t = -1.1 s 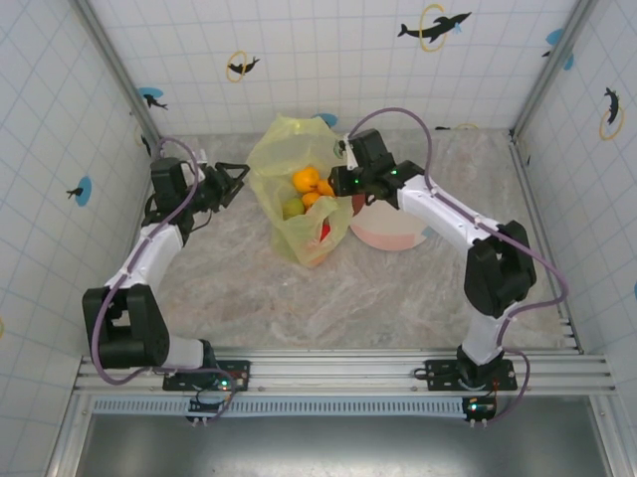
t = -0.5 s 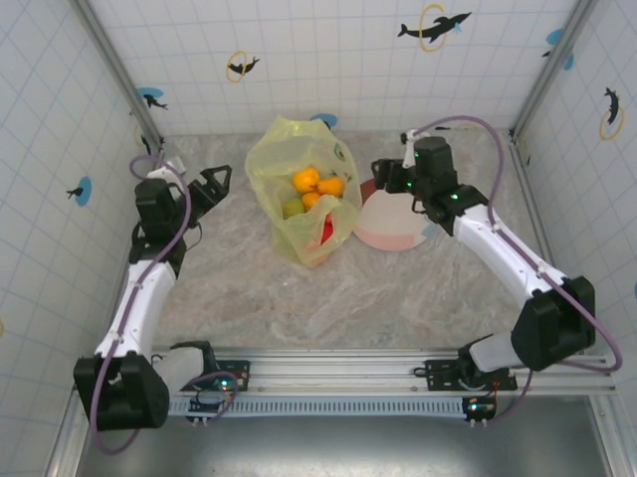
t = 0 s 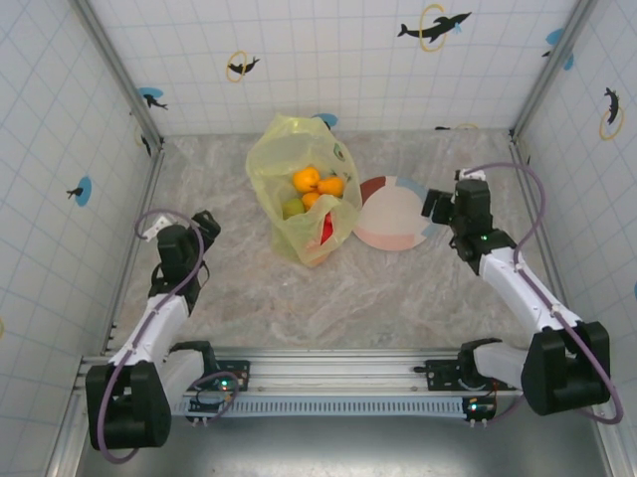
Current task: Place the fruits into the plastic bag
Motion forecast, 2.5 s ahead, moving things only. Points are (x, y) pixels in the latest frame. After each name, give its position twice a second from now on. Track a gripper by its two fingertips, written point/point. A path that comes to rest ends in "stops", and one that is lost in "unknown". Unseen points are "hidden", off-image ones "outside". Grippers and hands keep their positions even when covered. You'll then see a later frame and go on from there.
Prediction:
robot's left gripper: (187, 236)/(206, 212) (165, 258)/(191, 236) (169, 260)/(199, 243) (185, 257)/(218, 248) stops
robot's right gripper: (429, 192)/(466, 199) (456, 229)/(493, 239) (458, 240)/(494, 251) (451, 254)/(486, 262) (451, 241)/(487, 249) (450, 241)/(486, 249)

